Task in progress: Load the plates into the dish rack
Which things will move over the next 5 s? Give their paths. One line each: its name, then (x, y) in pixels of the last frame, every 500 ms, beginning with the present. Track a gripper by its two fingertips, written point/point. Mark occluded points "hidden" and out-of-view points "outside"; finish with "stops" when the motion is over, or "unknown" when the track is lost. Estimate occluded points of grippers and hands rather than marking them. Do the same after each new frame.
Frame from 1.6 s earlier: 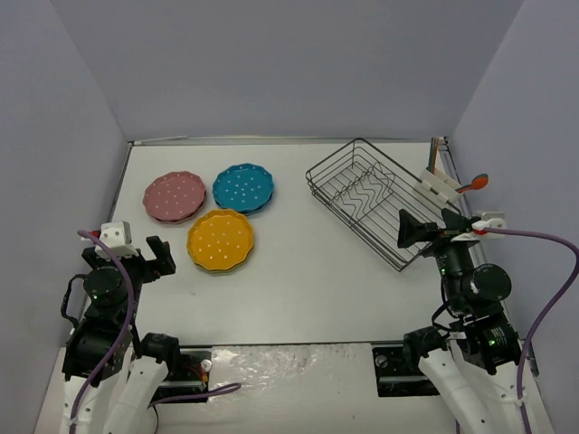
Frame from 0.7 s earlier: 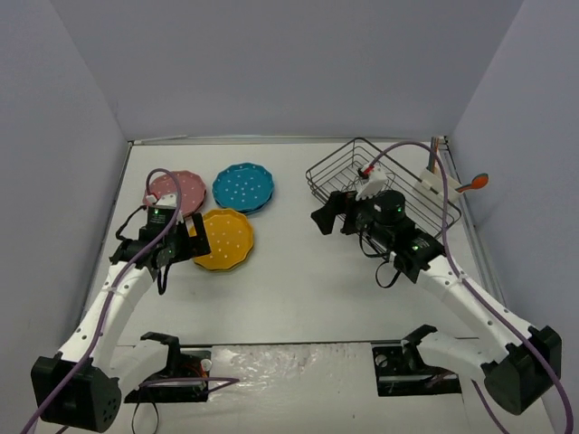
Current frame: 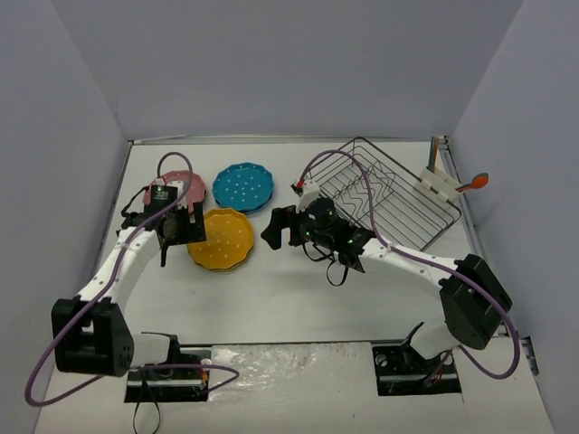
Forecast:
yellow polka-dot plate: (220, 240) (220, 240) (220, 240) (225, 240) (232, 241) (237, 241) (240, 240) stops
green polka-dot plate: (221, 243) (221, 243) (221, 244) (225, 244) (232, 245) (238, 246) stops
robot's left gripper: (173, 242)/(201, 238) (184, 237)/(197, 235) (189, 239)/(194, 239) (193, 239)/(195, 238) (204, 250)/(206, 249) (210, 253)/(212, 251) (216, 249)/(217, 247) (218, 236)/(218, 235) (203, 246)/(213, 236) (204, 257)/(212, 252) (209, 251)/(213, 249)
robot's right gripper: (263, 235)/(289, 226) (262, 242)/(288, 231) (262, 241)/(287, 230) (260, 243)/(285, 233) (257, 247)/(283, 246) (254, 247)/(278, 253) (250, 249)/(273, 257) (246, 248)/(267, 258) (261, 247)/(286, 252) (271, 243)/(300, 243) (271, 243)/(300, 242)

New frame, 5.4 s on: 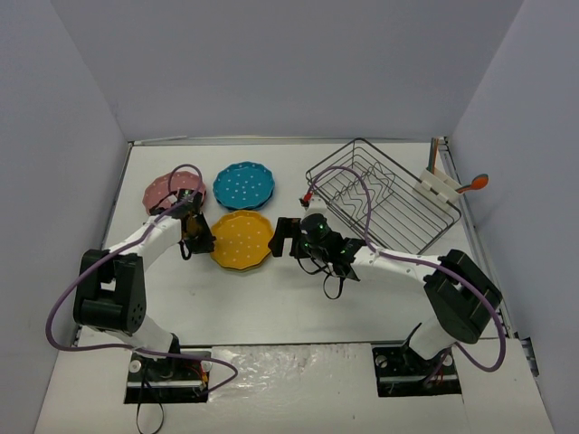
robot's left gripper: (210, 250)/(211, 249) (210, 245)/(212, 244) (216, 248)/(217, 246) (219, 249)/(220, 248) (222, 252)/(223, 251) (222, 250)/(224, 249) (224, 249)/(226, 248) (224, 255)/(225, 253) (227, 263)/(229, 261) (237, 270)/(238, 269) (214, 265)/(240, 249)
robot's right gripper: (270, 244)/(299, 243) (263, 242)/(290, 243) (252, 246)/(275, 256) (252, 246)/(271, 259) (253, 248)/(270, 262) (254, 243)/(271, 257) (254, 242)/(268, 258) (255, 239)/(266, 254) (257, 239)/(266, 250) (264, 244)/(267, 247) (265, 240)/(269, 242)

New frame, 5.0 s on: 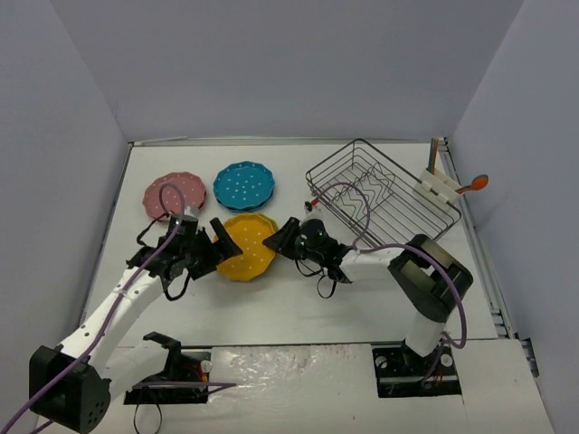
yellow polka-dot plate: (244, 247) (287, 184) (380, 144) (388, 149) (387, 154) (384, 167) stops
robot's left gripper: (214, 265)/(240, 249) (173, 233)/(208, 222) (172, 234)/(209, 229) (168, 239)/(203, 235) (166, 240)/(201, 235) (166, 242)/(201, 236) (166, 242)/(201, 236) (174, 251)/(207, 242) (196, 261)/(224, 246) (210, 256)/(226, 246) (218, 255)/(224, 252)
robot's right gripper: (265, 239)/(269, 242) (303, 177)/(308, 177) (395, 131)/(401, 128) (396, 132)/(401, 128) (393, 139)/(398, 135) (387, 153)/(392, 149) (381, 147)/(397, 138) (373, 126)/(409, 116) (303, 200)/(331, 191) (295, 222)/(321, 214) (292, 225)/(317, 219)

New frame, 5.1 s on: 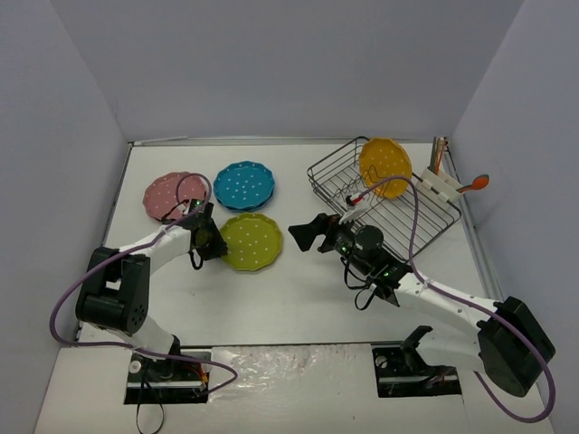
green polka-dot plate: (250, 241) (255, 242) (261, 248) (263, 249) (265, 249) (266, 252) (273, 248) (326, 189) (360, 162) (380, 157) (378, 160)
robot's left gripper: (220, 254)/(225, 251) (227, 255)/(229, 253) (232, 261)/(234, 259) (235, 262)/(237, 259) (238, 261)/(240, 259) (239, 269)/(241, 267) (235, 274)/(246, 263) (175, 237)/(204, 221) (157, 240)/(192, 232) stops
robot's right gripper: (290, 227)/(314, 223) (280, 244)/(303, 245) (281, 250)/(303, 256) (276, 254)/(294, 263) (272, 250)/(286, 260) (278, 257)/(285, 262) (290, 255)/(293, 256) (336, 180)/(343, 178) (395, 147)/(401, 144) (387, 148)/(392, 144) (384, 149)/(390, 144)

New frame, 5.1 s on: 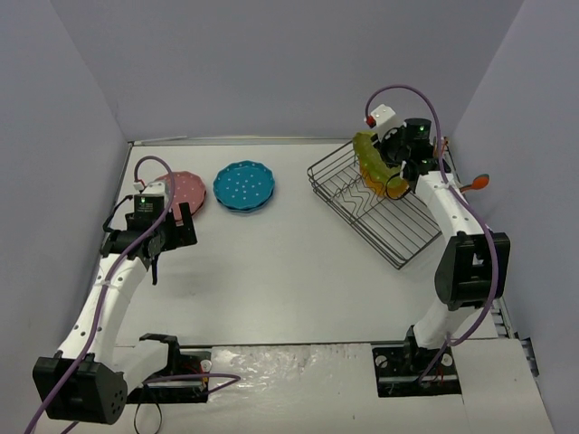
green polka-dot plate: (378, 160) (377, 170) stops
blue polka-dot plate: (243, 185) (243, 185) (243, 185) (243, 185) (243, 184) (244, 184) (244, 184) (246, 185) (247, 192) (246, 197) (243, 201)
robot's left gripper: (154, 243)/(190, 236) (154, 243)/(189, 235) (154, 243)/(189, 235) (159, 245)/(193, 234) (193, 232)/(217, 213) (214, 209)/(233, 191) (228, 209)/(234, 204) (227, 205)/(230, 202) (224, 211)/(226, 209) (223, 214)/(225, 212) (215, 212)/(217, 210)
robot's right gripper: (384, 150)/(389, 146) (381, 164)/(386, 160) (375, 153)/(397, 140) (370, 145)/(405, 135) (342, 184)/(369, 183) (340, 191)/(366, 189) (341, 198)/(367, 195) (342, 200)/(368, 196) (342, 203)/(367, 199) stops

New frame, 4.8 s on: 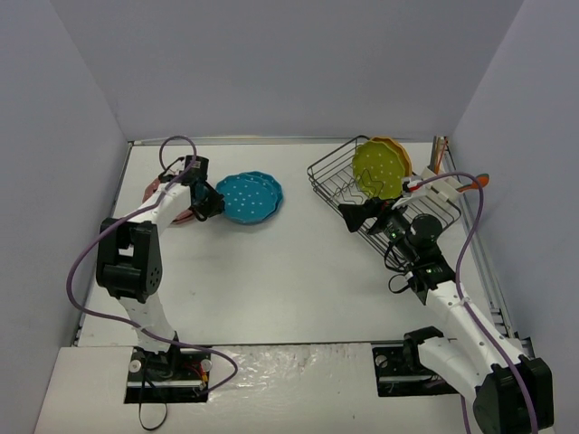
robot's left gripper: (220, 212)/(223, 209) (213, 217)/(215, 215) (213, 218)/(217, 213) (210, 223)/(223, 208) (213, 226)/(228, 208) (220, 218)/(231, 204) (224, 215)/(227, 210) (221, 212)/(224, 207) (221, 200)/(224, 196) (226, 197)/(228, 194) (228, 196)/(229, 193)
robot's right gripper: (340, 205)/(365, 200) (339, 206)/(364, 201) (338, 207)/(363, 202) (336, 209)/(360, 204) (334, 211)/(358, 204) (332, 211)/(356, 204) (330, 213)/(353, 206) (325, 212)/(348, 205) (296, 201)/(318, 197) (274, 203)/(293, 203) (263, 204)/(276, 201)

